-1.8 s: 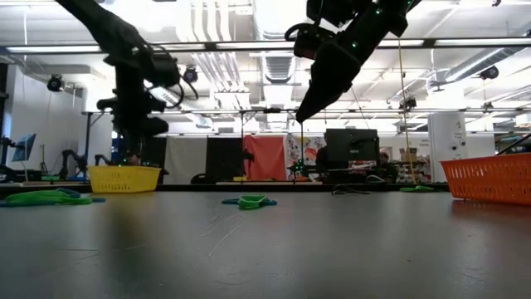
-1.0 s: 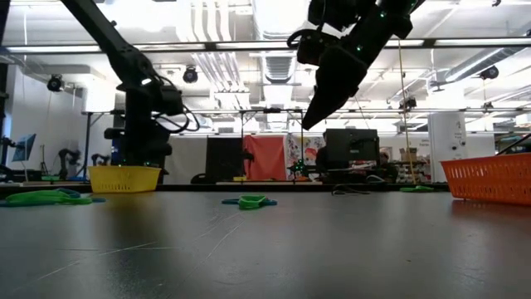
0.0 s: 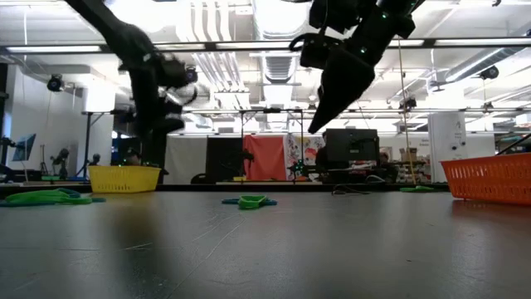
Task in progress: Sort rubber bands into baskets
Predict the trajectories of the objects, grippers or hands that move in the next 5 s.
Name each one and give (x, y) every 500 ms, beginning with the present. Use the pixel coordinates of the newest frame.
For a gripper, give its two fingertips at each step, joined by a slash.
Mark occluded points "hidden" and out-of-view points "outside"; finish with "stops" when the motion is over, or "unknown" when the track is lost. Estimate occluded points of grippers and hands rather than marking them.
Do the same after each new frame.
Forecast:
black rubber band: (349, 189) (349, 189) (349, 189) (350, 190) (348, 189) (330, 174) (276, 132) (256, 143) (257, 184) (258, 193) (257, 194)
left gripper: (141, 145)/(154, 145) (213, 107)/(221, 103) (230, 103)/(233, 95) (221, 123)/(222, 116) (217, 130)/(217, 123) (217, 130)/(217, 124) (216, 128)/(217, 121) (214, 127)/(215, 121) (212, 131)/(213, 124) (216, 128)/(218, 121) (231, 140)/(235, 133)
right gripper: (312, 134)/(308, 130) (340, 165)/(336, 163) (341, 177)/(334, 175) (342, 187)/(335, 185) (338, 190)/(333, 188) (317, 166)/(314, 164) (273, 115)/(270, 112) (257, 124)/(253, 121) (252, 170)/(248, 167) (254, 180)/(249, 177) (273, 156)/(268, 153)

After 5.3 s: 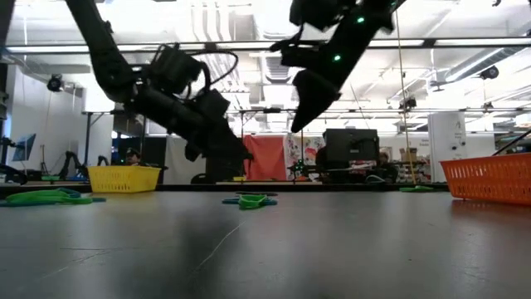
black rubber band: (257, 194) (257, 194) (258, 194) (266, 194) (268, 192) (253, 182) (232, 173) (220, 187) (218, 194) stops
left gripper: (245, 160)/(252, 156) (246, 180)/(261, 177) (256, 192)/(266, 189) (260, 197)/(266, 195) (257, 192)/(260, 190) (242, 168)/(245, 166) (234, 152)/(236, 150) (224, 182)/(227, 180) (224, 196)/(229, 193) (228, 197)/(233, 194) (218, 196)/(235, 193)
right gripper: (295, 133)/(291, 130) (323, 142)/(319, 138) (319, 139)/(315, 135) (314, 134)/(311, 131) (314, 132)/(310, 129) (320, 137)/(315, 134) (320, 138)/(316, 135) (320, 138)/(316, 135) (320, 139)/(316, 135) (321, 140)/(317, 137) (315, 136)/(311, 133)

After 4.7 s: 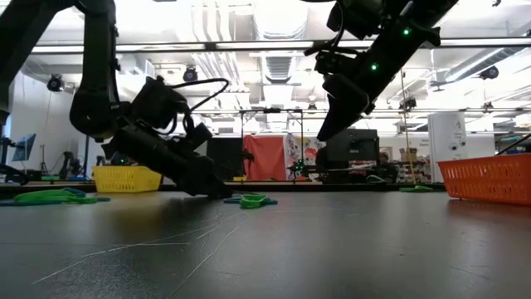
black rubber band: (220, 195) (220, 195) (218, 195) (213, 176) (207, 145) (150, 146) (131, 153) (129, 159) (129, 162) hidden hidden
left gripper: (228, 198)/(233, 194) (211, 194)/(236, 192) (221, 195)/(232, 193) (222, 173)/(226, 171) (216, 135)/(219, 134) (155, 138)/(159, 137) (134, 147)/(139, 147) (131, 155)/(136, 155) (132, 162)/(136, 162) (131, 179)/(137, 179) (128, 178)/(142, 178)
right gripper: (321, 141)/(317, 138) (311, 133)/(307, 130) (306, 129)/(302, 125) (304, 127)/(300, 123) (304, 126)/(300, 123) (305, 128)/(301, 125) (307, 131)/(303, 128) (323, 132)/(319, 128) (356, 122)/(352, 117) (367, 92)/(363, 88) (366, 91)/(362, 87)

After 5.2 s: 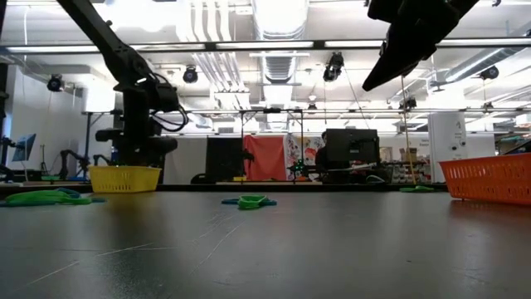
black rubber band: (415, 188) (415, 188) (415, 188) (415, 188) (415, 188) (415, 189) (401, 188) (325, 172) (265, 182) (222, 192) (220, 194)
left gripper: (127, 175)/(144, 175) (158, 133)/(170, 134) (182, 119)/(190, 117) (181, 115)/(187, 109) (168, 114)/(172, 108) (163, 112)/(168, 106) (167, 110)/(171, 103) (168, 112)/(171, 105) (147, 113)/(151, 108) (133, 116)/(138, 111) (139, 111)/(144, 106)
right gripper: (366, 91)/(362, 87) (358, 84)/(355, 80) (388, 133)/(382, 131) (410, 170)/(399, 171) (416, 185)/(404, 186) (416, 194)/(412, 194) (400, 187)/(396, 187) (323, 164)/(319, 163) (263, 174)/(259, 173) (226, 190)/(222, 189) (226, 186)/(217, 184)

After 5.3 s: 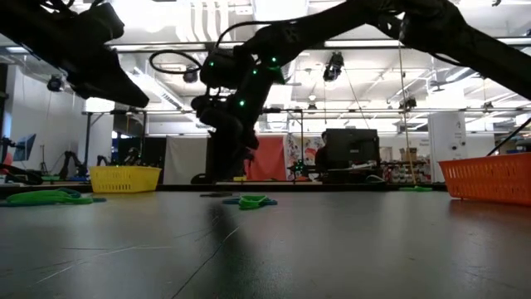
black rubber band: (220, 194) (220, 194) (220, 194) (220, 194) (222, 194) (224, 194) (205, 174) (187, 154) (157, 137) (133, 136) hidden
left gripper: (144, 107)/(149, 101) (163, 115)/(178, 107) (194, 146)/(221, 141) (198, 183)/(227, 183) (210, 194)/(235, 193) (222, 196)/(227, 194) (201, 171)/(205, 169) (179, 147)/(183, 145) (151, 128)/(155, 126) (130, 126)/(134, 125) (125, 140)/(129, 140)
right gripper: (227, 179)/(215, 177) (243, 109)/(235, 98) (277, 72)/(270, 58) (295, 78)/(285, 62) (290, 80)/(280, 65) (291, 78)/(282, 63) (295, 78)/(287, 62) (299, 79)/(292, 62) (308, 75)/(303, 65) (325, 73)/(321, 67) (342, 81)/(336, 68)

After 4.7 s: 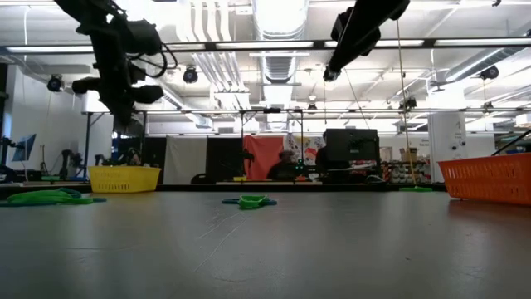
left gripper: (124, 129)/(128, 128) (126, 148)/(130, 147) (128, 167)/(133, 167) (128, 183)/(137, 183) (125, 171)/(145, 171) (140, 128)/(157, 129) (156, 81)/(166, 73) (179, 61)/(184, 51) (198, 74)/(204, 69) (199, 91)/(207, 84) (200, 108)/(210, 100)
right gripper: (333, 73)/(329, 67) (348, 87)/(342, 68) (364, 100)/(355, 68) (376, 111)/(365, 69) (375, 109)/(365, 68) (371, 107)/(362, 65) (407, 98)/(390, 62) (432, 93)/(409, 60) outside outside outside

